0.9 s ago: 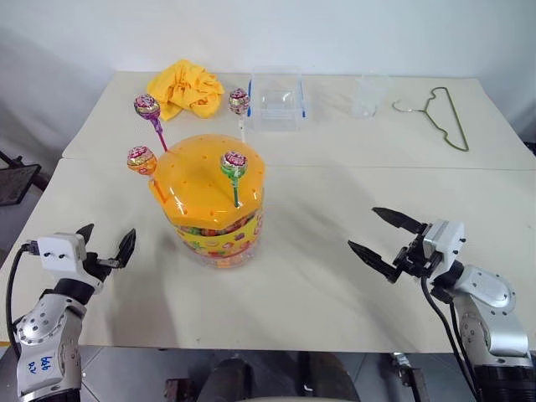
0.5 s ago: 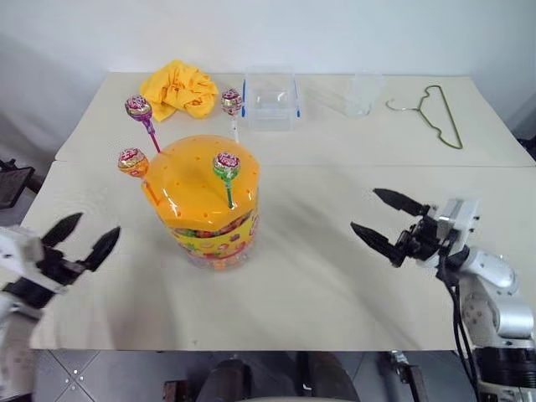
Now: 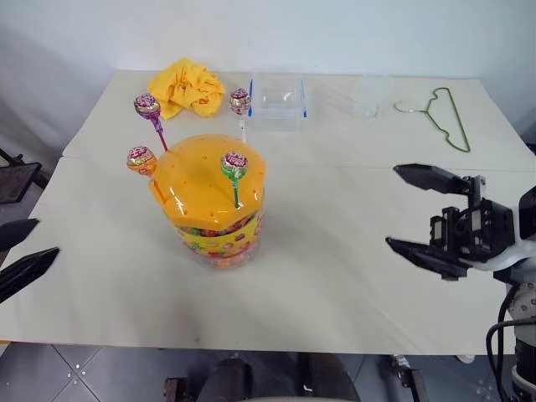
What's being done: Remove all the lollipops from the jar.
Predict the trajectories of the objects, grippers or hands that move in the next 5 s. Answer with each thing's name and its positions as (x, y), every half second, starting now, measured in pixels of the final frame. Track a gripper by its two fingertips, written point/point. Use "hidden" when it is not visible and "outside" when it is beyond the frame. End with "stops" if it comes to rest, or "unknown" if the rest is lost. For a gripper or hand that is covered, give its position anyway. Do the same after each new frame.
orange lollipop: (147, 170) (137, 173) (91, 205) (46, 238) (55, 268) (81, 272) (88, 278) (84, 279) stops
purple lollipop: (152, 116) (141, 118) (146, 117) (152, 115) (155, 114) (156, 113) (138, 106) (111, 83) (47, 200) (56, 260) (75, 265)
green lollipop: (234, 173) (225, 175) (228, 175) (232, 174) (236, 175) (235, 174) (224, 175) (210, 178) stops
left gripper: (39, 219)/(60, 248) (160, 166)/(173, 215) (110, 202)/(120, 231) (61, 239)/(67, 247) (65, 236)/(72, 243) (87, 152)/(103, 177) (136, 100)/(152, 122) (134, 87)/(141, 93) (66, 205)/(71, 206) (64, 261)/(70, 263) (71, 213)/(83, 231)
right gripper: (393, 168)/(385, 239) (382, 186)/(375, 261) (365, 192)/(362, 266) (348, 198)/(349, 270) (357, 193)/(358, 260) (403, 153)/(395, 223) (414, 131)/(400, 203) (400, 126)/(380, 198) (351, 165)/(345, 239) (330, 191)/(332, 259) (281, 170)/(291, 240)

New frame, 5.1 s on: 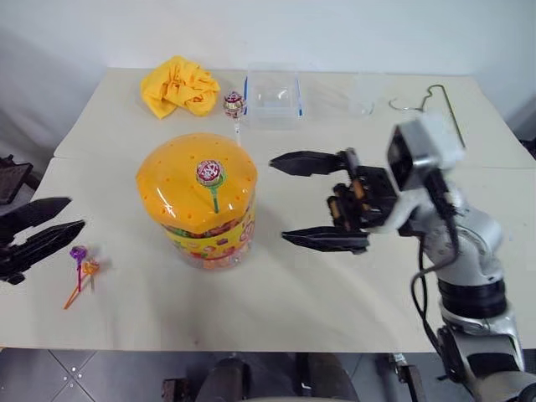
orange lollipop: (83, 280) (71, 290) (70, 291) (70, 291) (71, 292) (73, 290) (73, 289) (70, 291) (75, 288) (73, 291) (78, 286)
purple lollipop: (79, 264) (67, 274) (65, 274) (65, 274) (67, 275) (69, 273) (68, 273) (66, 275) (71, 272) (69, 274) (75, 270)
green lollipop: (212, 181) (188, 183) (185, 183) (291, 139) (408, 206) (403, 214) (381, 202) (380, 201) (389, 205) (383, 203) (388, 204)
pink and white lollipop: (235, 113) (217, 115) (215, 114) (214, 115) (211, 115) (214, 115) (216, 114) (234, 105) (332, 63) (409, 239) (418, 238)
left gripper: (71, 199)/(85, 222) (84, 199)/(95, 227) (39, 219)/(49, 248) (56, 201)/(65, 236) (95, 215)/(102, 252) (81, 216)/(90, 251) (52, 207)/(64, 234) (68, 203)/(80, 233) (115, 210)/(122, 246) (142, 250)/(143, 288) (135, 237)/(142, 268)
right gripper: (269, 163)/(281, 234) (194, 168)/(195, 237) (188, 199)/(187, 206) (274, 158)/(275, 165) (408, 210)/(404, 218) (378, 189)/(368, 219) (272, 118)/(267, 148) (238, 107)/(232, 118) (324, 67)/(322, 75) (409, 236)/(406, 241) (423, 222)/(411, 251)

